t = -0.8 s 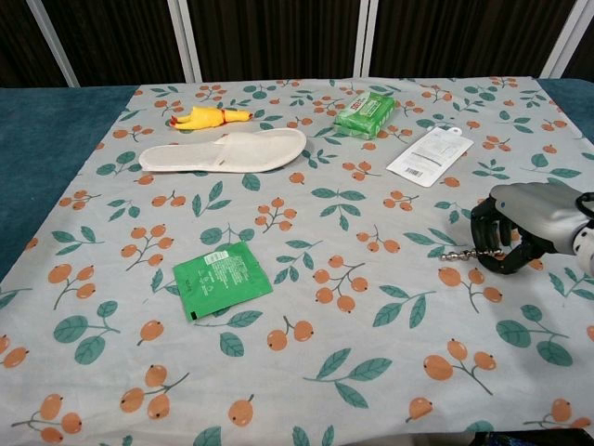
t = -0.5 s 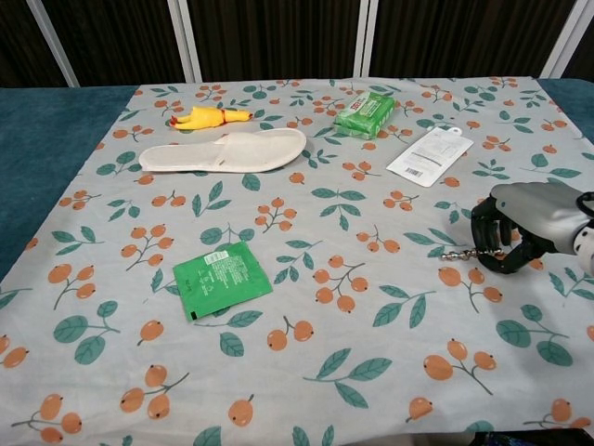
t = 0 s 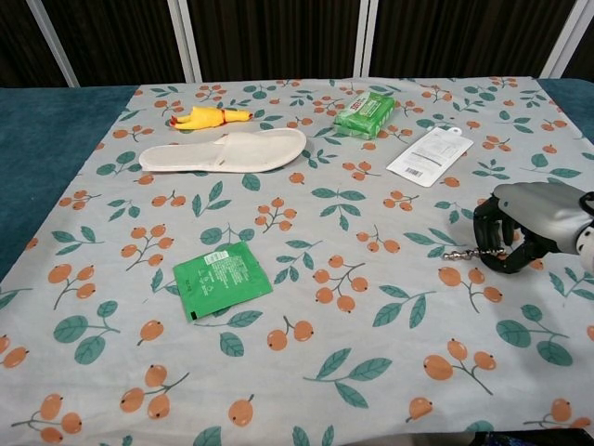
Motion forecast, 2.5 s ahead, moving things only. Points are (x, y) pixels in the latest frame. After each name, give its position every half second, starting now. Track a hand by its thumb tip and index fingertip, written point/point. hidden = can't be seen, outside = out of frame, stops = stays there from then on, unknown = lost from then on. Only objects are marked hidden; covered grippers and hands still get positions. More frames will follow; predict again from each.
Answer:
silver beaded metal stick: (474, 254) (471, 255) (471, 229) (475, 149) (433, 93) (391, 95)
right robot hand: (484, 258)/(485, 249) (482, 259)/(484, 250) (482, 234)/(482, 225) (484, 155)/(485, 145) (445, 98)/(445, 88) (407, 99)/(406, 89)

